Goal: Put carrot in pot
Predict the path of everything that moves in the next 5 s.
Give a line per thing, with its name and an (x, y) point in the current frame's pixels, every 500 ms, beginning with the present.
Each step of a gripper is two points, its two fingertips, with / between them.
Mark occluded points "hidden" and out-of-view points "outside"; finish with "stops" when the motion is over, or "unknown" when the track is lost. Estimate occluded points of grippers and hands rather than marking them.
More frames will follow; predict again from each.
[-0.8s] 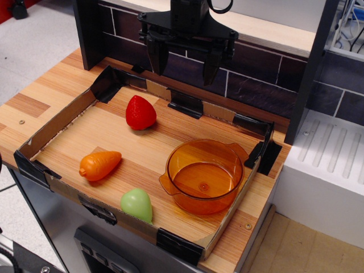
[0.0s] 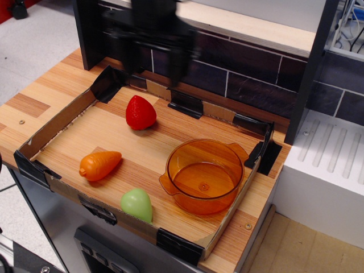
orange toy carrot: (100, 165) (100, 165) (100, 165) (99, 165) (96, 163) (93, 148) (91, 124) (153, 108) (186, 139) (192, 159) (189, 165)
black robot gripper: (130, 74)/(175, 85) (75, 98)/(108, 117) (76, 131)/(104, 156) (81, 147)/(108, 171) (79, 159)/(103, 178) (77, 150)/(101, 166) (74, 126)/(101, 143) (136, 114)/(169, 127) (168, 143)/(199, 159) (172, 154)/(207, 174) (168, 151)/(209, 174)

